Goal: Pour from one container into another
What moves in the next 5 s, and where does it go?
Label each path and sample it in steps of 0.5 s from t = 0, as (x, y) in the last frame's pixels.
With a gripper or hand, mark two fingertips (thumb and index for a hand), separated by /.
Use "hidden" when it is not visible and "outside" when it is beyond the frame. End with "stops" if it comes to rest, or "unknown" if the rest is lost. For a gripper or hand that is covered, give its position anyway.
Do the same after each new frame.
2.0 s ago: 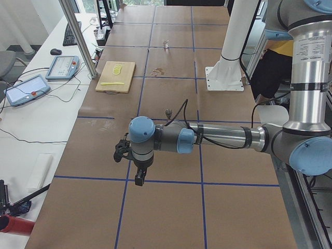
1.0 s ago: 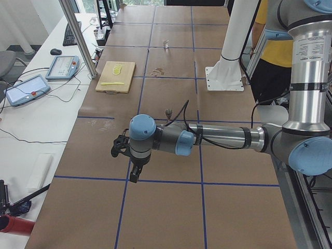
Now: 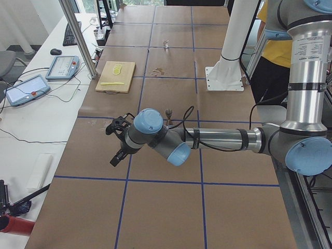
robot's left gripper: (115, 162)/(129, 149) (112, 143)/(127, 133) (119, 121)/(133, 112) (130, 97)/(140, 87) (144, 93)/(149, 82) (156, 104)/(158, 92) (158, 113)/(160, 101) (162, 115)/(163, 104) (164, 116)/(165, 105) (165, 119)/(167, 108) (167, 121)/(169, 111)

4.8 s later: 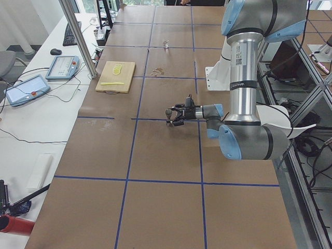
steel jigger: (169, 117) (169, 117) (169, 117) (169, 117) (169, 116) (168, 114) (169, 108) (170, 92) (171, 77) hidden hidden
robot's left gripper: (166, 121)/(168, 110) (167, 122)/(169, 111) (167, 122)/(168, 114) (166, 122)/(168, 115) (166, 121)/(167, 116) (166, 119)/(166, 116) (166, 112)/(167, 109) (169, 92)/(170, 90) (170, 77)/(172, 76) (165, 62)/(167, 62) (164, 49)/(167, 49)

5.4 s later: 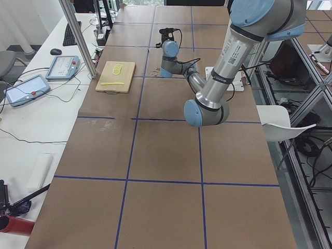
robot's right gripper: (164, 1)/outside (163, 3)/(163, 0) (166, 9)/(166, 5) (165, 20)/(167, 16) (167, 31)/(168, 26) (166, 35)/(167, 30) (165, 37)/(166, 31) (165, 40)/(166, 34) (164, 44)/(165, 38) stops

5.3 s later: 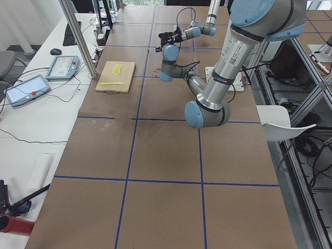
person's hand: outside outside outside (38, 24)/(35, 27) (43, 30)/(41, 33) (52, 40)/(51, 44) (59, 47)/(59, 52) stops
robot's right gripper: (163, 46)/(164, 41) (163, 46)/(163, 42) (162, 45)/(163, 42) (162, 43)/(162, 40) (162, 39)/(161, 36) (159, 36)/(159, 34) (158, 36)/(158, 33) (158, 35)/(157, 32) (159, 34)/(157, 30) stops

